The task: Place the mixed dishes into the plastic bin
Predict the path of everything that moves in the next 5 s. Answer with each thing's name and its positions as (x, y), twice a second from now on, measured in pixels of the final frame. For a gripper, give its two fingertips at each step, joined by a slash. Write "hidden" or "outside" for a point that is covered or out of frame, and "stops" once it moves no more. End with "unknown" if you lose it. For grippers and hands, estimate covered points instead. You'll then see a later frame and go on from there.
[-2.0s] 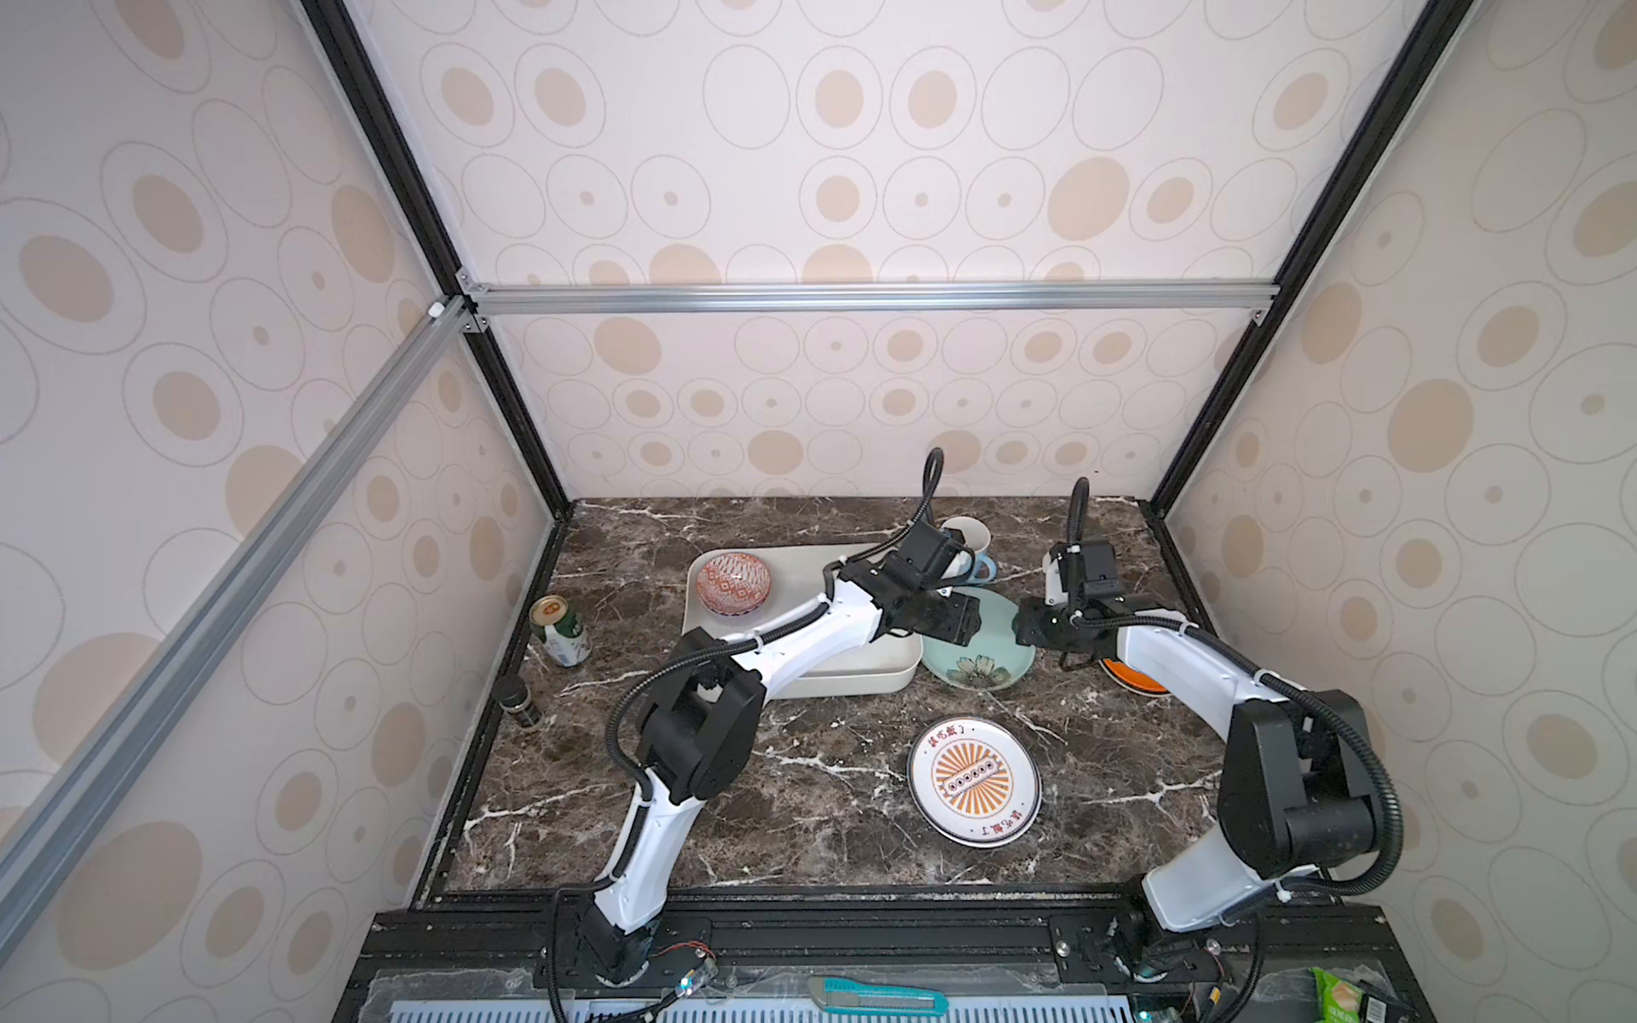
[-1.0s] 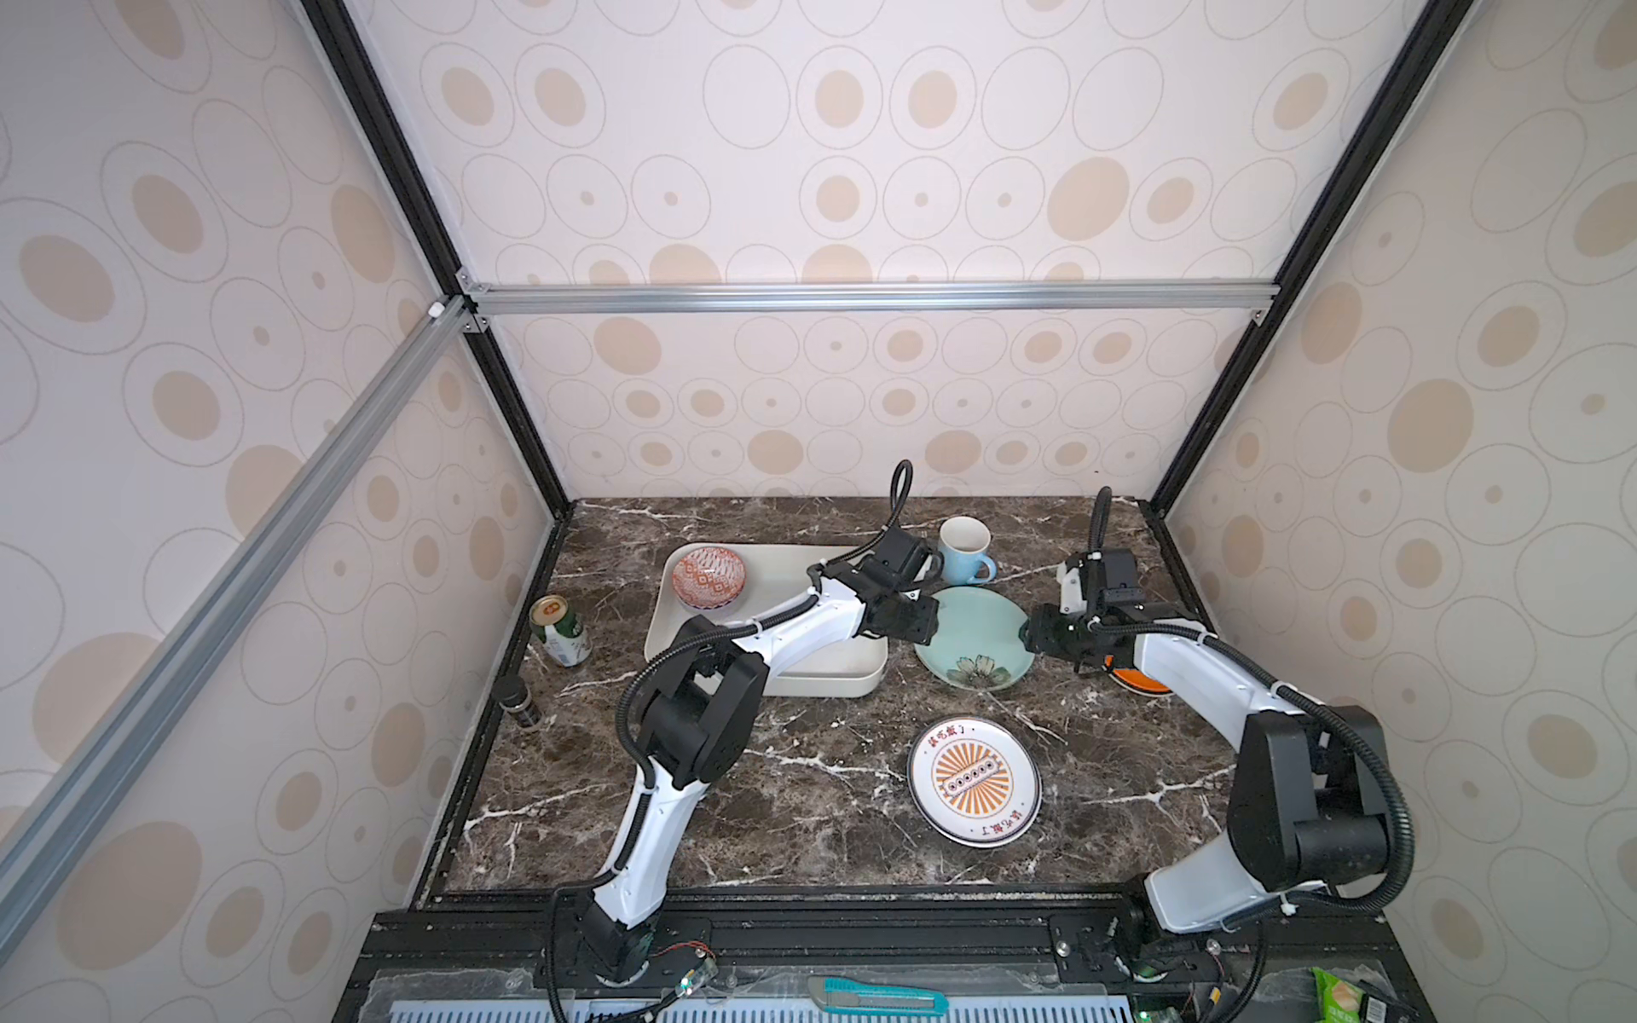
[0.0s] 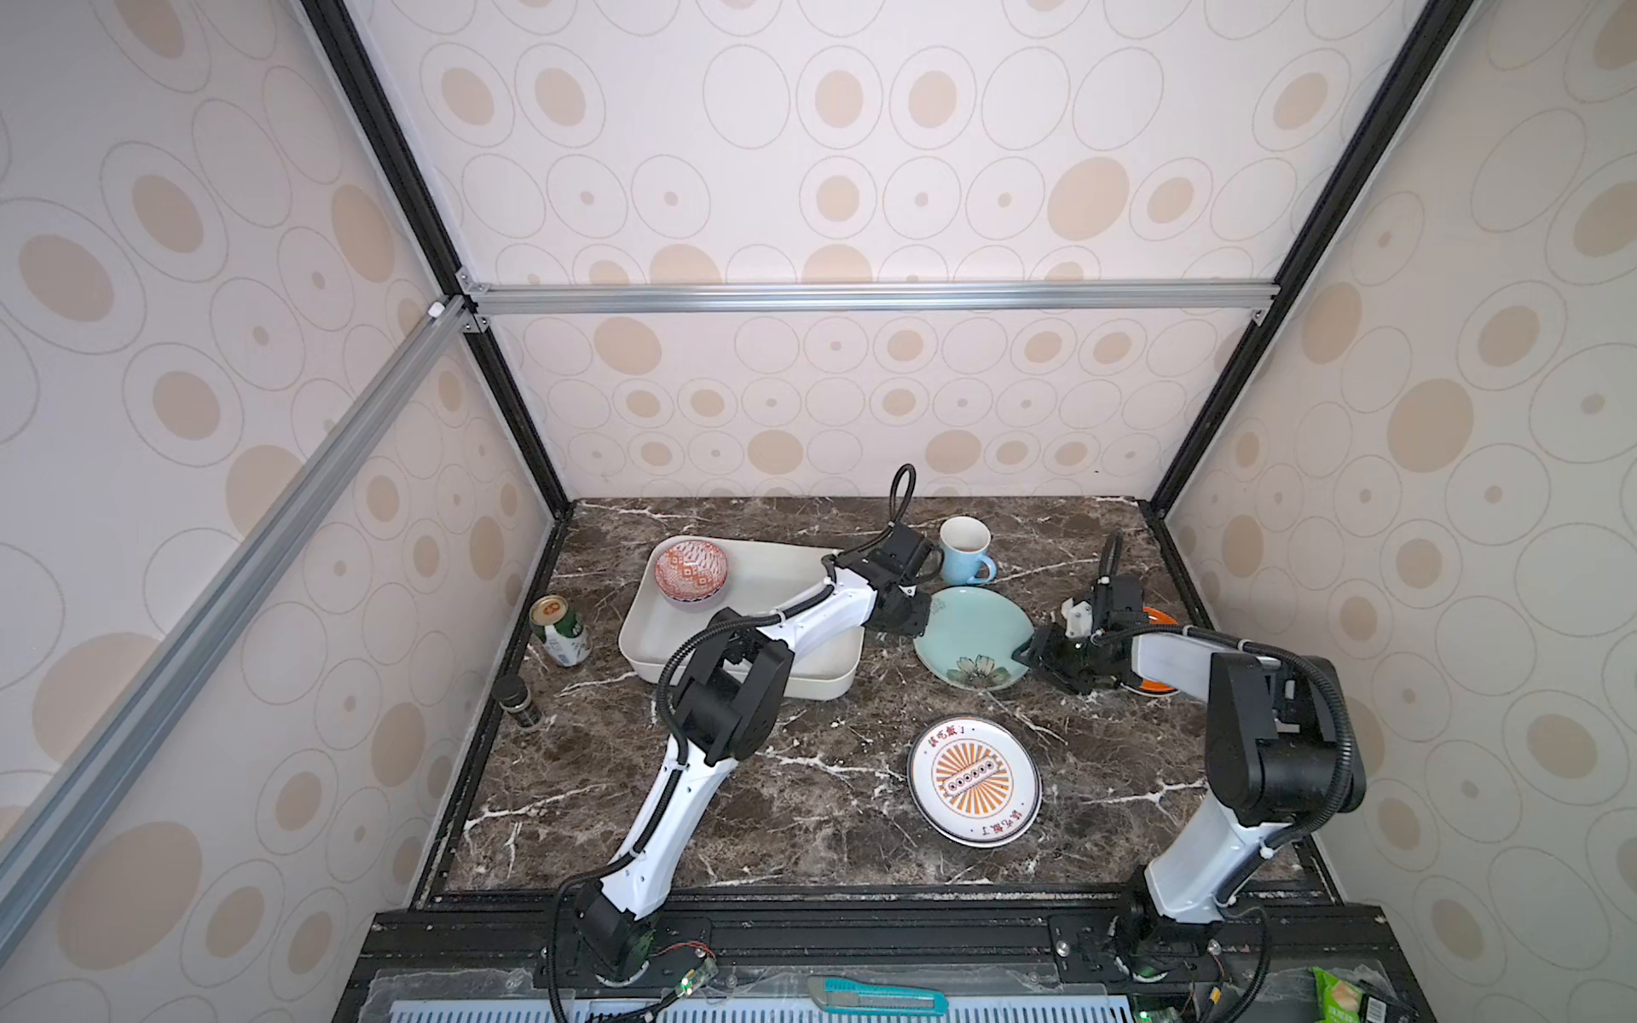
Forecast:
mint green flower plate: (975, 639) (974, 639) (971, 637) (967, 642) (967, 655) (969, 662) (969, 641) (934, 620) (860, 611) (809, 624) (798, 624)
robot's left gripper: (903, 621)/(918, 624) (907, 623)/(916, 625) (913, 624)/(915, 625) (916, 644)/(918, 644) (899, 638)/(912, 640) (877, 587)/(904, 592) (766, 602)/(802, 602) (688, 577)/(753, 569) (589, 587)/(650, 562) stops
robot's right gripper: (1017, 654)/(1038, 669) (1011, 647)/(1026, 660) (1018, 653)/(1023, 658) (1016, 659)/(1018, 660) (1020, 668)/(1021, 669) (1023, 671)/(1024, 672) (1027, 649)/(1028, 650) (995, 618)/(996, 619) (910, 596)/(911, 596) (853, 603)/(855, 603) (832, 597)/(836, 598)

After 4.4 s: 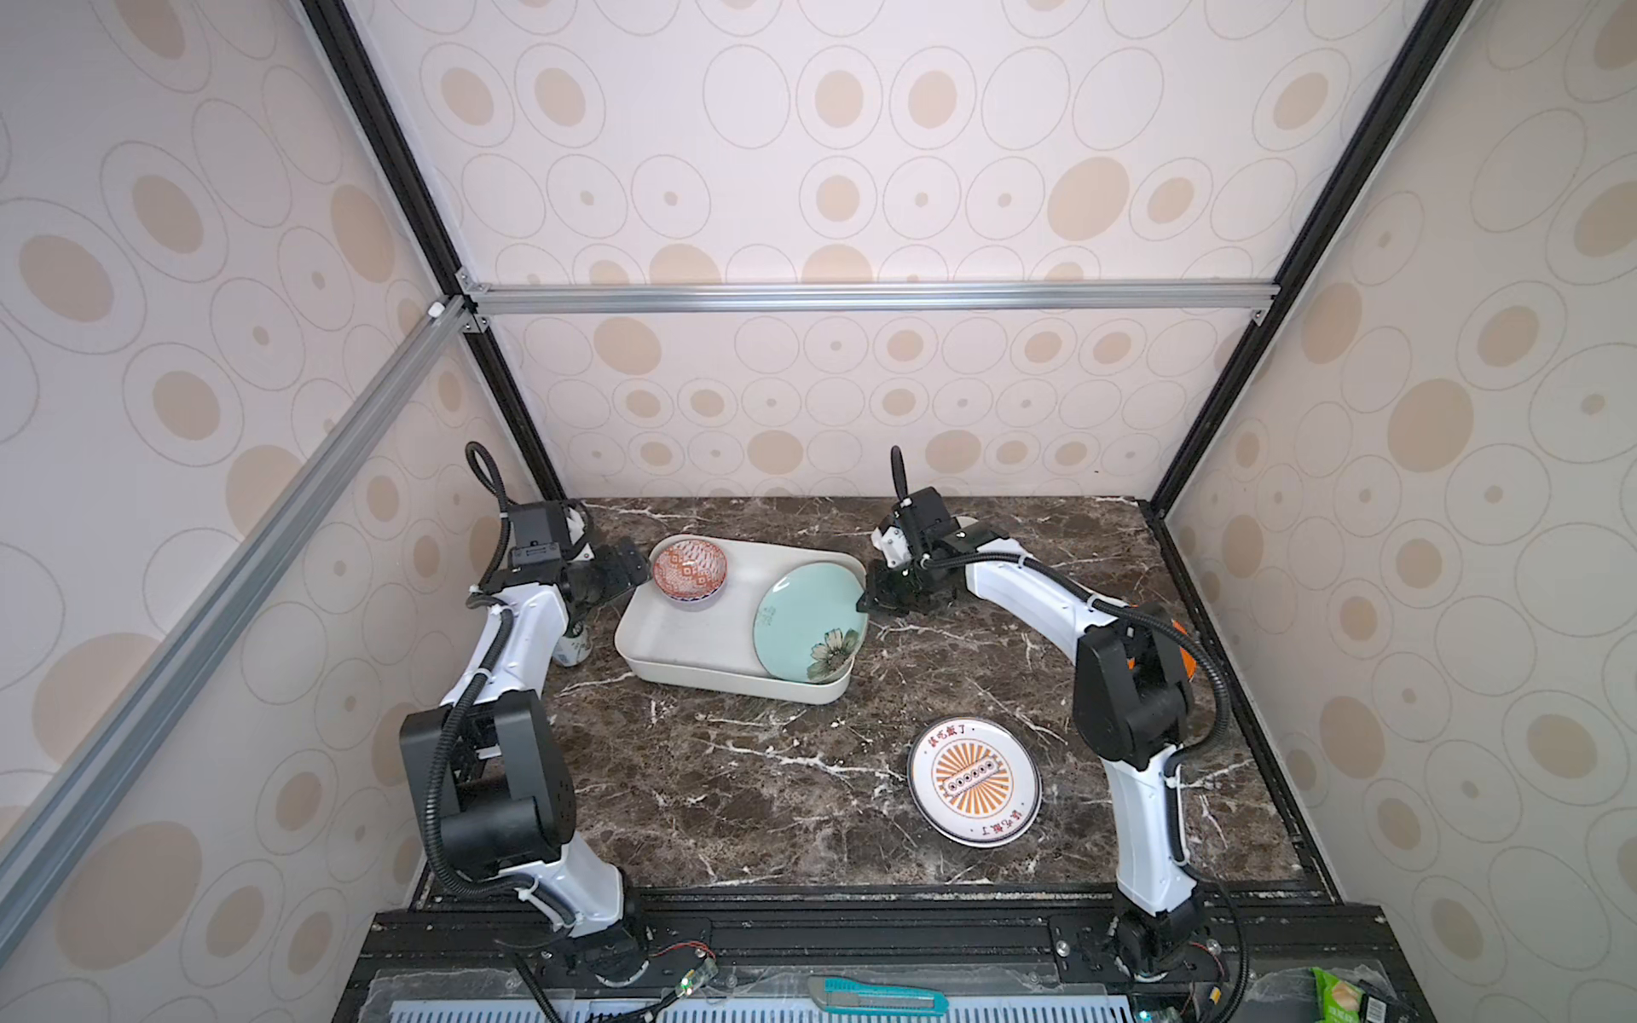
white plastic bin: (742, 616) (742, 616) (742, 616) (742, 616) (742, 616) (742, 616) (742, 616) (742, 616) (740, 616) (749, 616) (775, 616)
robot's left gripper: (593, 591)/(646, 562) (600, 592)/(651, 563) (605, 593)/(655, 563) (617, 585)/(669, 558) (763, 575)/(824, 575) (791, 635)/(853, 652) (805, 657)/(848, 672) (846, 646)/(880, 659) (838, 643)/(877, 658) (862, 647)/(879, 654) (892, 625)/(905, 630)
robot's right gripper: (858, 604)/(859, 604) (833, 597)/(835, 598) (829, 593)/(847, 597) (874, 588)/(897, 590) (965, 608)/(996, 612) (990, 598)/(1022, 604) (985, 580)/(1016, 588) (987, 569)/(1016, 578) (995, 579)/(1025, 588) (1005, 571)/(1035, 581) (999, 562)/(1027, 573)

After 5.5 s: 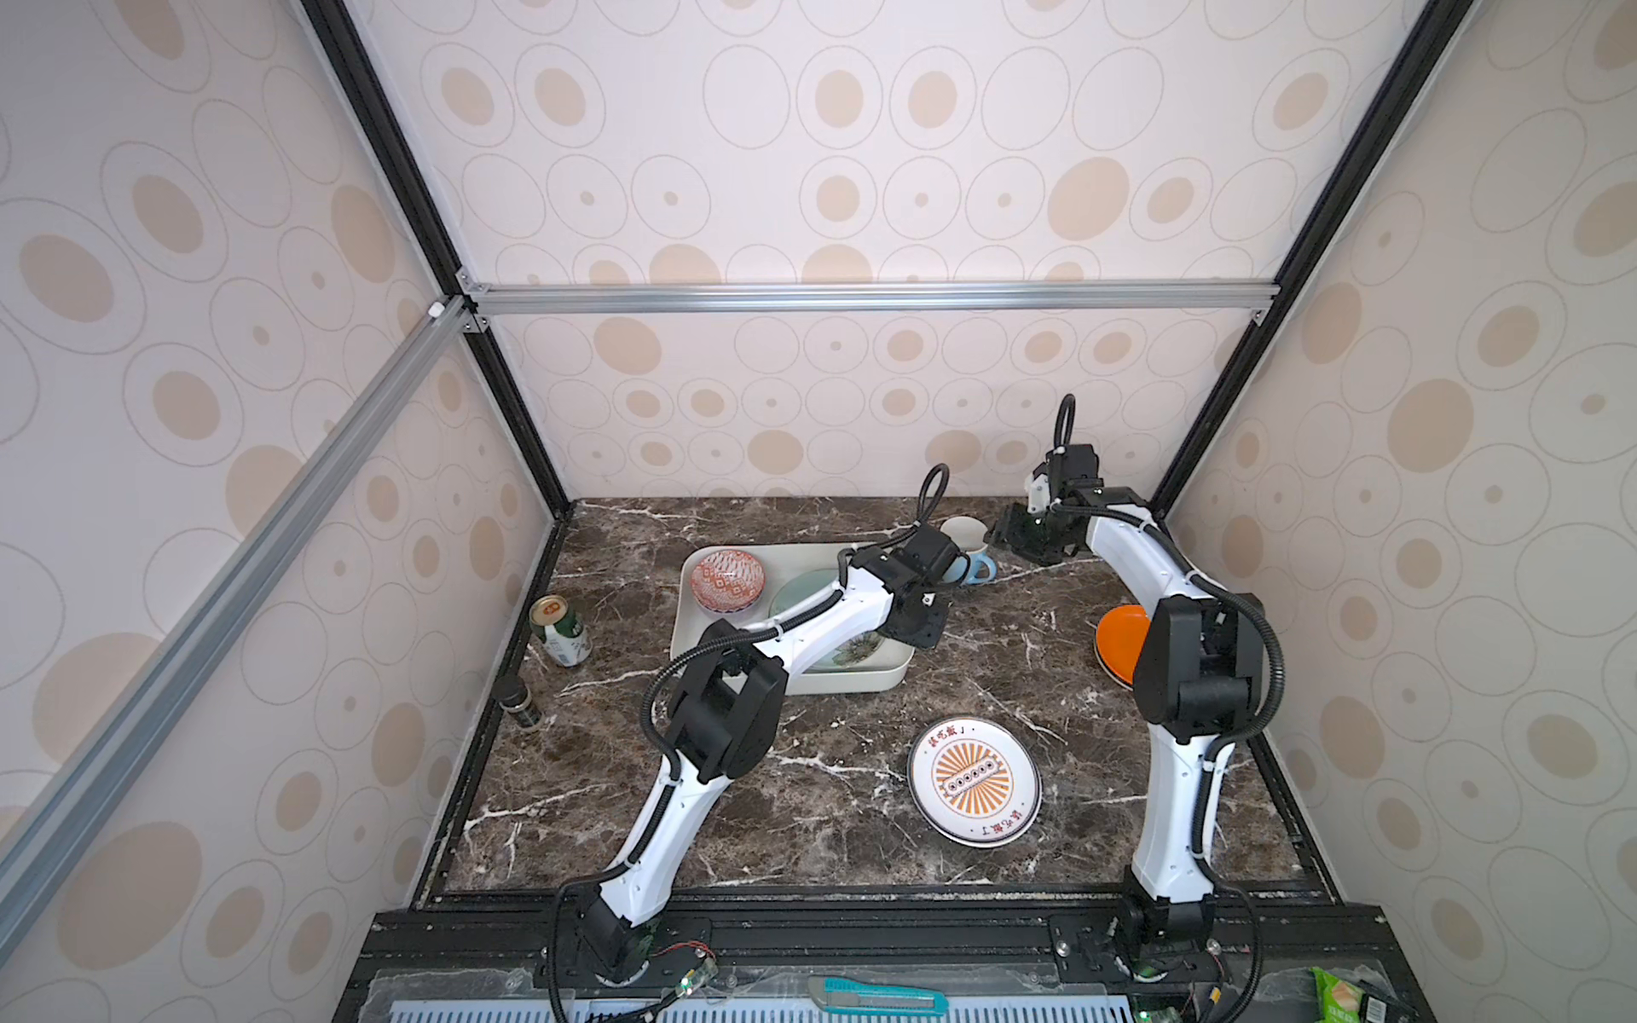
white plastic bin: (793, 616) (798, 616) (798, 616) (798, 616) (798, 616) (798, 616) (798, 616) (798, 616) (798, 616) (835, 616) (885, 616)
red patterned bowl: (726, 581) (729, 583) (729, 583) (729, 583) hidden hidden (729, 583) (729, 583) (729, 583) (766, 579) (809, 586)
mint green flower plate: (829, 616) (834, 616) (834, 616) (834, 616) (834, 616) (834, 616) (834, 616) (834, 616) (834, 616) (867, 618) (909, 614)
light blue mug: (964, 550) (964, 550) (964, 550) (964, 550) (959, 552) (962, 549) (961, 551) (951, 559) (945, 568) (951, 576) (934, 586)
robot's left gripper: (911, 631)/(932, 638) (910, 620)/(962, 639) (870, 575)/(930, 593) (838, 589)/(898, 604) (751, 571)/(816, 576) (649, 593)/(716, 582) (592, 610)/(656, 587) (596, 615)/(658, 597) (619, 620)/(677, 603) (658, 595)/(712, 582) (712, 631)/(765, 624)
robot's right gripper: (988, 534)/(1015, 545) (972, 510)/(1000, 519) (968, 520)/(994, 525) (965, 537)/(987, 541) (968, 543)/(976, 545) (973, 554)/(977, 554) (980, 534)/(984, 534) (957, 569)/(961, 569) (961, 562)/(965, 562) (965, 571)/(969, 571) (948, 580)/(952, 580)

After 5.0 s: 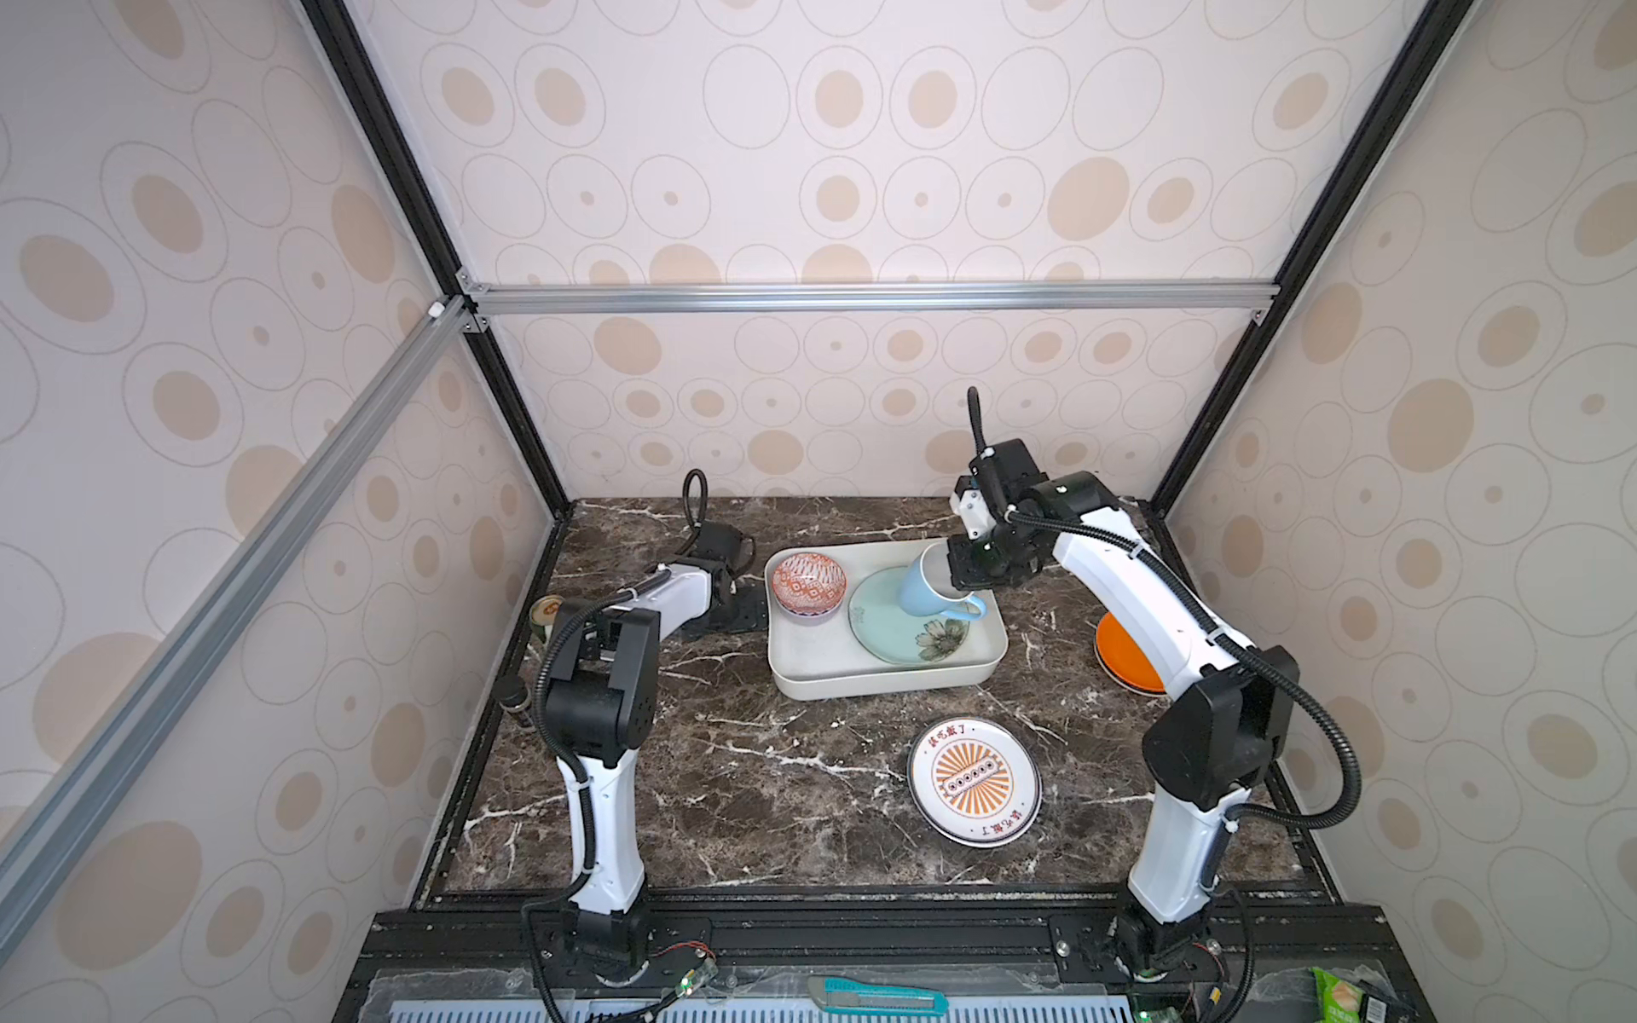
light blue mug: (939, 583) (862, 629) (839, 639) (826, 653) stops
robot's left gripper: (710, 630)/(763, 622) (702, 647)/(759, 640) (673, 624)/(736, 612) (674, 635)/(735, 622) (676, 633)/(737, 619) (682, 623)/(747, 612) (806, 697)/(866, 708) (814, 758)/(861, 768) (794, 722)/(834, 724) (794, 713)/(831, 716) (797, 700)/(832, 703)
robot's right gripper: (952, 578)/(956, 578) (874, 618)/(878, 617) (849, 628)/(853, 626) (838, 647)/(844, 643) (827, 651)/(847, 642) (901, 570)/(934, 561) (991, 714)/(1026, 712) (1000, 734)/(1034, 734) (1004, 734)/(1038, 735) (1010, 754)/(1046, 757) (1011, 770)/(1047, 774)

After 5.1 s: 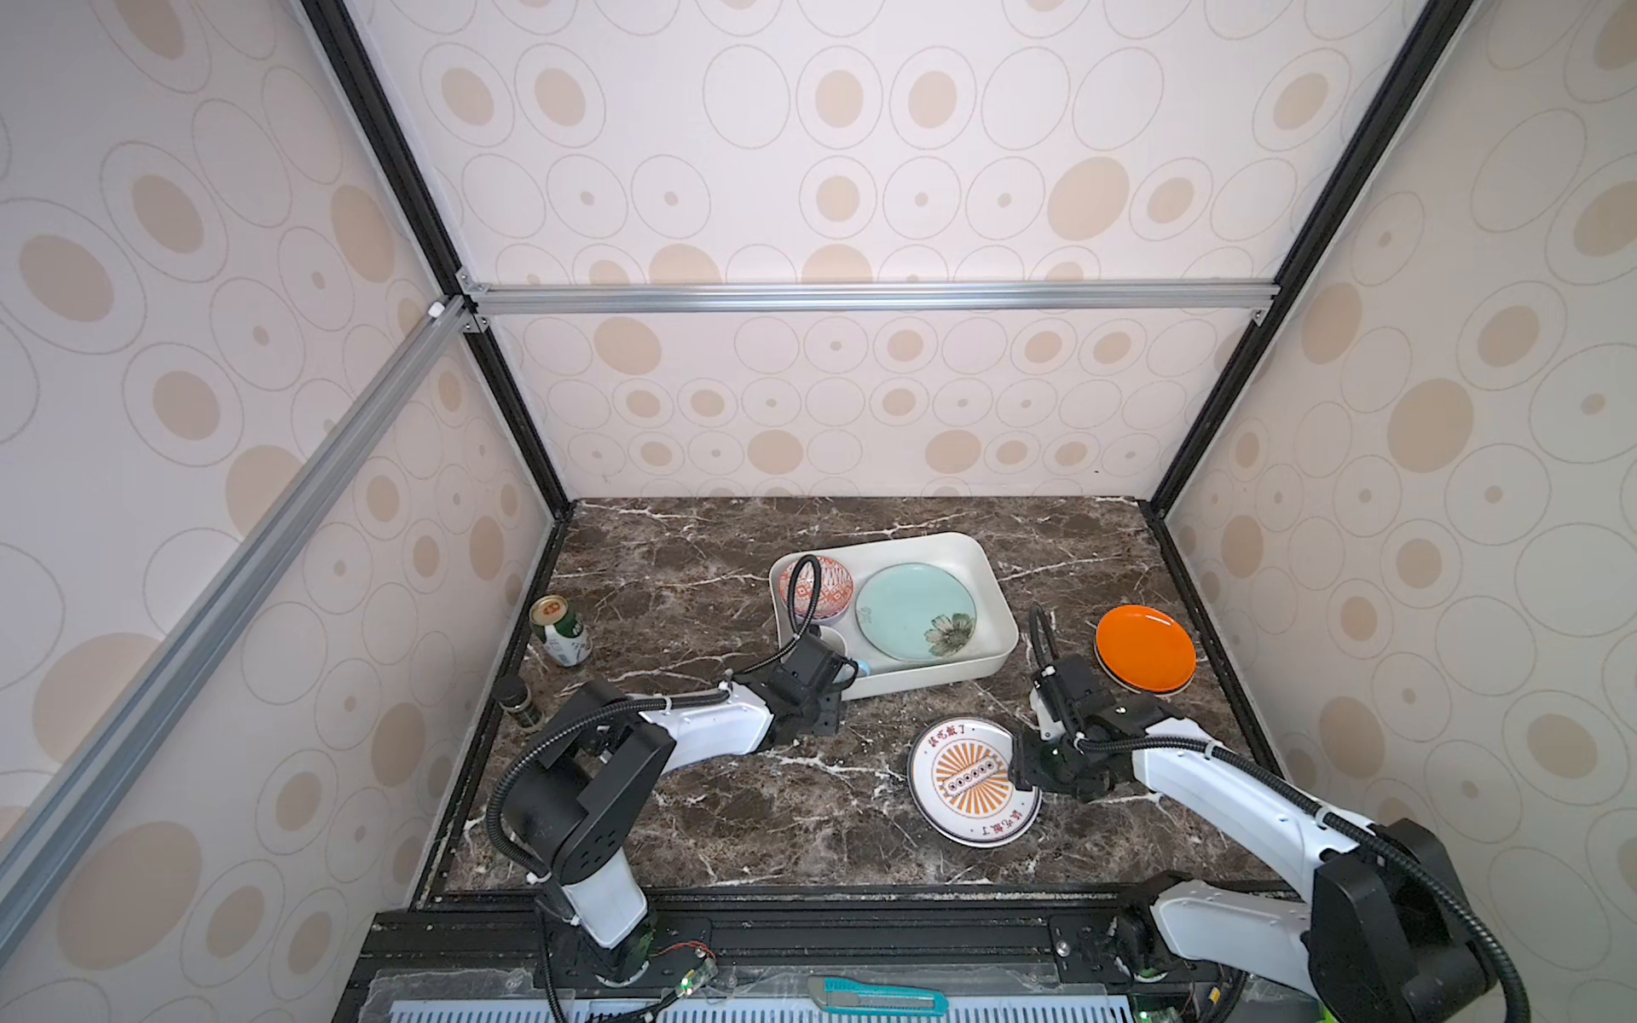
white plate with orange sunburst: (975, 780) (972, 780) (953, 780) (934, 780) (931, 780) (936, 783) (944, 786) (943, 785) (940, 773) (936, 712) (931, 619)
white plate with dark green rim: (975, 783) (972, 783) (953, 783) (934, 784) (931, 785) (935, 786) (940, 788) (935, 788) (925, 786) stops
robot's left gripper: (797, 701)/(831, 704) (795, 684)/(828, 687) (795, 679)/(832, 681) (826, 737)/(852, 741) (852, 787)/(863, 789) (867, 779)/(874, 780) (879, 774)/(881, 774) (881, 771)/(885, 772) (832, 729)/(891, 741) (778, 695)/(845, 700) (741, 634)/(809, 632)
robot's right gripper: (1009, 772)/(1045, 777) (1001, 774)/(1034, 779) (983, 778)/(1015, 783) (963, 769)/(995, 772) (977, 767)/(1009, 769) (982, 767)/(1014, 770) (988, 776)/(1006, 777) (995, 769)/(1001, 769) (987, 747)/(989, 748) (978, 709)/(980, 709) (985, 604)/(986, 605)

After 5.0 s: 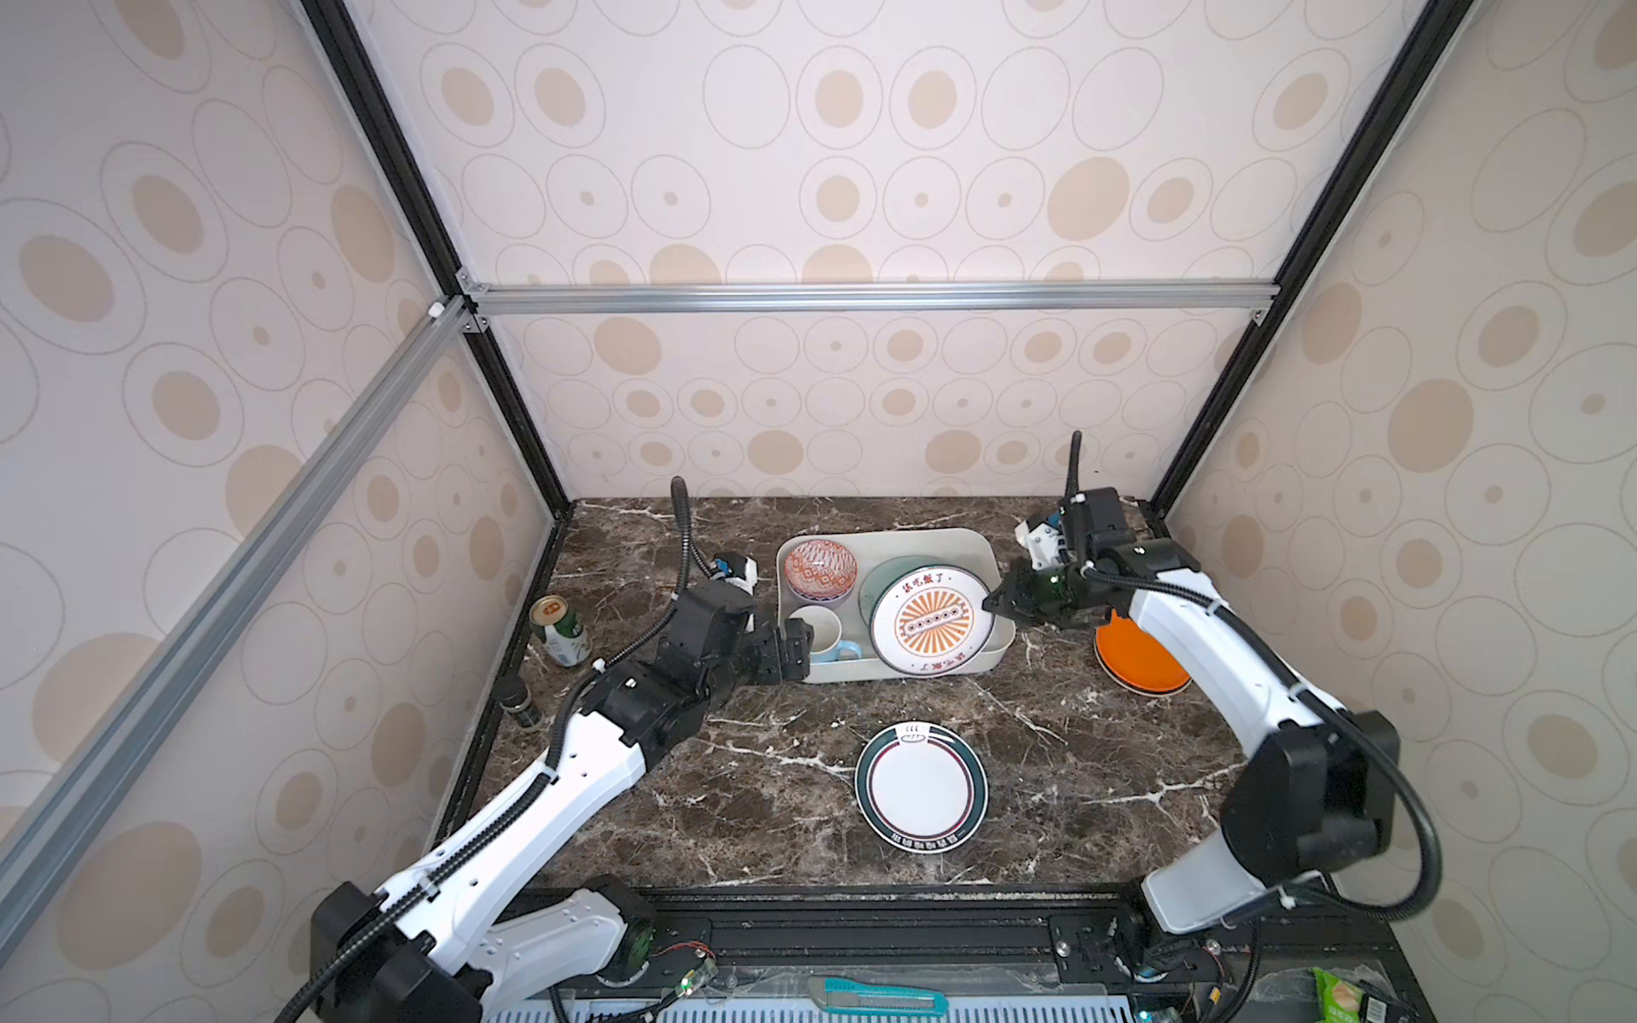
white plate with dark green rim: (921, 785) (921, 785) (921, 785) (921, 785) (921, 785) (921, 785) (921, 785) (929, 789) (944, 795) (944, 783) (952, 675)
robot's left gripper: (741, 634)/(809, 632) (754, 634)/(816, 632) (761, 630)/(821, 627) (756, 643)/(816, 640) (775, 699)/(822, 700) (816, 805)/(834, 808) (838, 808)/(852, 811) (856, 797)/(866, 800) (876, 789)/(878, 789) (837, 763)/(897, 778) (758, 684)/(828, 689)
robot's right gripper: (985, 604)/(986, 605) (967, 573)/(968, 573) (960, 575)/(970, 580) (960, 588)/(982, 598) (985, 602)/(1008, 609) (991, 754)/(1015, 758) (994, 779)/(1016, 784) (984, 777)/(1004, 782) (979, 776)/(987, 779) (982, 756)/(983, 757) (996, 654)/(997, 654)

